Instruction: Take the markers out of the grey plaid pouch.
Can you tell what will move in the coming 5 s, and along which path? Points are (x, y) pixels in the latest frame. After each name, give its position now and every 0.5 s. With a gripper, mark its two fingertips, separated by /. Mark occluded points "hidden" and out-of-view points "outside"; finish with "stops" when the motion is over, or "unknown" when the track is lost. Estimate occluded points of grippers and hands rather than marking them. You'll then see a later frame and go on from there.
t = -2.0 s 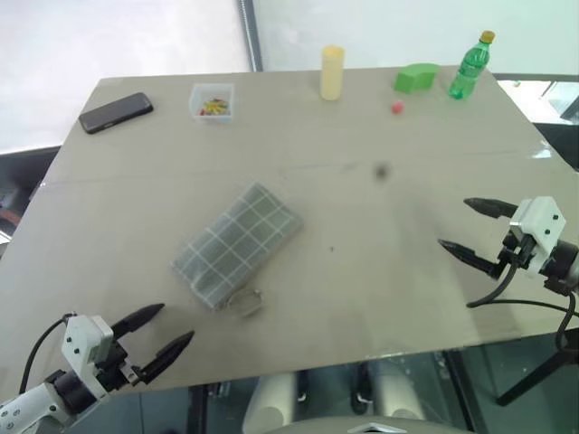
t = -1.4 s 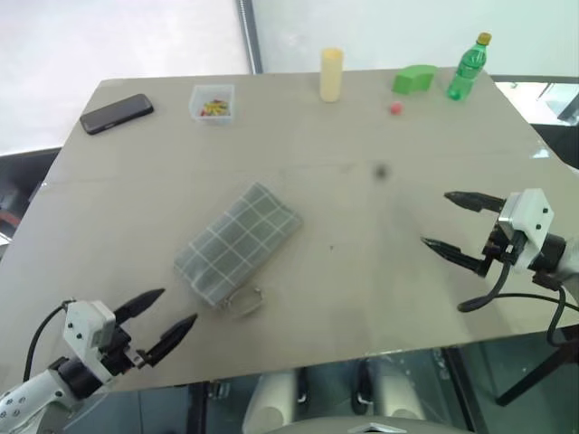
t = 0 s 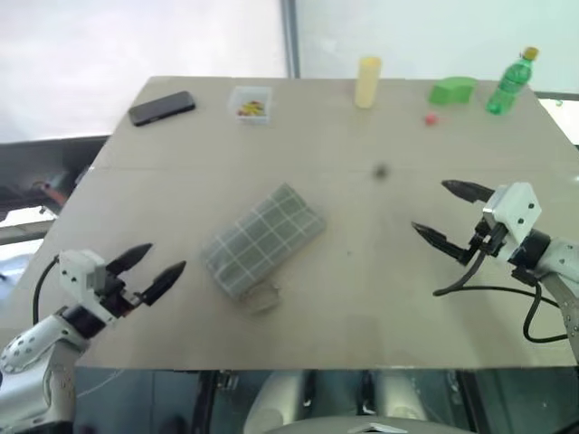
grey plaid pouch: (263, 241) (263, 240) (259, 242) (264, 241) (270, 241) (281, 224) (329, 200) (366, 216) (378, 221) (376, 226) (370, 233)
left gripper: (152, 244)/(185, 261) (187, 205)/(199, 209) (208, 240)/(225, 272) (222, 245)/(232, 280) (236, 250)/(238, 288) (253, 249)/(250, 257) (279, 206)/(281, 211) (315, 223)/(317, 227) (329, 229)/(330, 232) (331, 233)/(331, 236) (326, 239)/(326, 242)
right gripper: (441, 183)/(412, 222) (414, 222)/(399, 277) (416, 241)/(396, 295) (412, 243)/(394, 300) (407, 246)/(393, 306) (404, 228)/(385, 284) (381, 189)/(353, 233) (352, 210)/(331, 246) (341, 214)/(338, 223) (380, 195)/(381, 198) (443, 188)/(444, 191)

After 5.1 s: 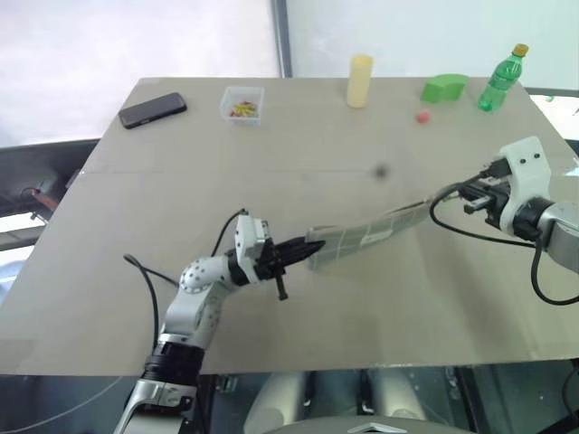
grey plaid pouch: (369, 234) (371, 235) (373, 237) (375, 238) (377, 238) (382, 232) (383, 232) (381, 246) (378, 259) stops
left gripper: (325, 241)/(325, 243) (326, 239)/(326, 241) (327, 239)/(327, 242) (329, 239)/(330, 243) (329, 238)/(330, 242) (332, 238)/(334, 243) (338, 244)/(339, 248) (336, 255)/(338, 259) (335, 265)/(336, 270) stops
right gripper: (457, 187)/(458, 191) (469, 203)/(446, 219) (448, 211)/(433, 222) (397, 223)/(393, 229) (389, 232)/(387, 236) (376, 236)/(373, 240) (358, 238)/(356, 241) (355, 250)/(354, 254) (352, 263)/(351, 268) (353, 263)/(350, 270) (358, 257)/(351, 270)

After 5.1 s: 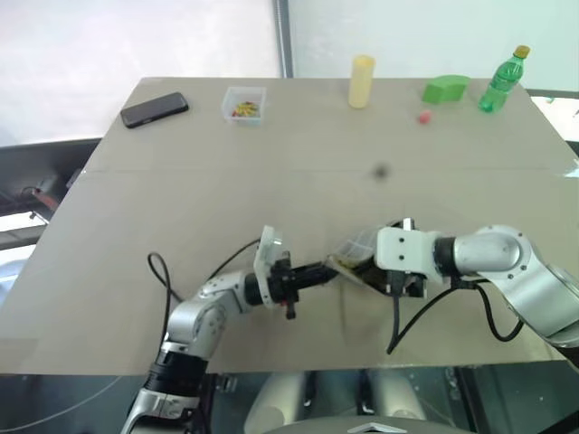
grey plaid pouch: (382, 260) (381, 268) (376, 269) (372, 267) (371, 270) (370, 270) (370, 265) (371, 265) (375, 274) stops
black marker with red cap: hidden hidden hidden hidden hidden hidden hidden (406, 225) (454, 185) (440, 217) (437, 216)
left gripper: (337, 267)/(338, 271) (333, 268)/(334, 272) (330, 269)/(331, 272) (328, 266)/(328, 269) (328, 270)/(328, 272) (328, 272)/(328, 275) (330, 266)/(329, 269) (331, 258)/(330, 260) (332, 265)/(331, 268) (329, 267)/(328, 270) (327, 265)/(327, 267)
right gripper: (359, 256)/(351, 270) (365, 257)/(353, 272) (359, 261)/(348, 272) (352, 261)/(345, 271) (347, 264)/(342, 272) (342, 267)/(340, 272) (348, 264)/(347, 270) (397, 219)/(396, 226) (446, 181)/(443, 186) (450, 184)/(428, 196) (432, 199)/(404, 230)

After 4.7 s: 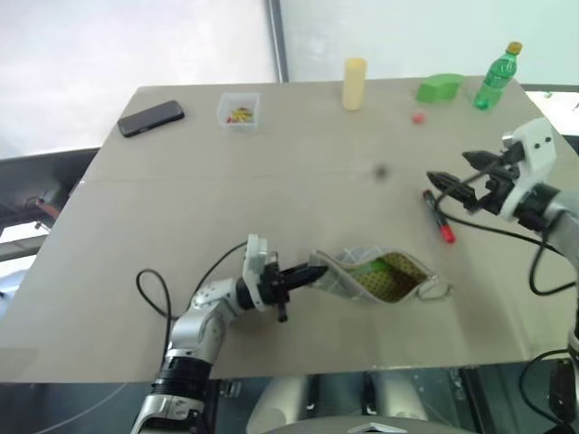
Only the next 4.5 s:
grey plaid pouch: (372, 275) (371, 270) (370, 270) (366, 255) (353, 247) (354, 226) (362, 211) (342, 212) (318, 214) (228, 220)
green highlighter: (367, 269) (365, 267) (363, 269) hidden hidden hidden (429, 234) (491, 222) (480, 218) hidden
left gripper: (327, 267)/(327, 269) (327, 263)/(327, 266) (327, 262)/(326, 265) (327, 263)/(327, 266) (324, 266)/(323, 268) (325, 258)/(325, 261) (329, 246)/(330, 249) (319, 239)/(319, 243) (295, 247)/(296, 251) (207, 254)/(211, 259)
right gripper: (462, 154)/(427, 174) (413, 229)/(389, 268) (391, 265)/(375, 288) (352, 255)/(346, 267) (338, 252)/(335, 260) (358, 238)/(357, 244) (423, 223)/(418, 235) (485, 219)/(479, 224) (462, 213)/(448, 228) (400, 209)/(389, 243)

